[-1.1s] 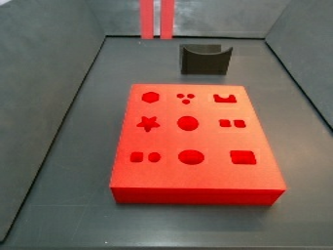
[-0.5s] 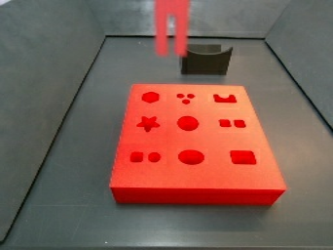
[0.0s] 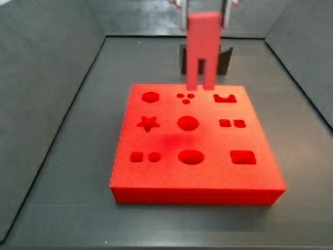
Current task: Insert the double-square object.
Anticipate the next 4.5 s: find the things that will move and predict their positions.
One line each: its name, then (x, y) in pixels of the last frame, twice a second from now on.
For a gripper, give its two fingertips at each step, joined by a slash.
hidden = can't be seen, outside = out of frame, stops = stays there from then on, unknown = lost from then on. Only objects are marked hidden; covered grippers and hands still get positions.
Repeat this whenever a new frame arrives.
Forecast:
red double-square peg: (203, 51) (212, 80) (227, 83) (243, 86) (253, 89) (245, 95) (244, 95) (241, 98) (239, 104) (235, 118)
gripper: (218, 26)/(188, 28) (228, 60)/(200, 60) (241, 69)/(213, 68) (260, 67)/(232, 67) (273, 71)/(246, 72) (263, 74)/(236, 75) (260, 76)/(234, 76) (259, 78)/(232, 78) (256, 84)/(231, 84) (250, 106)/(227, 105)

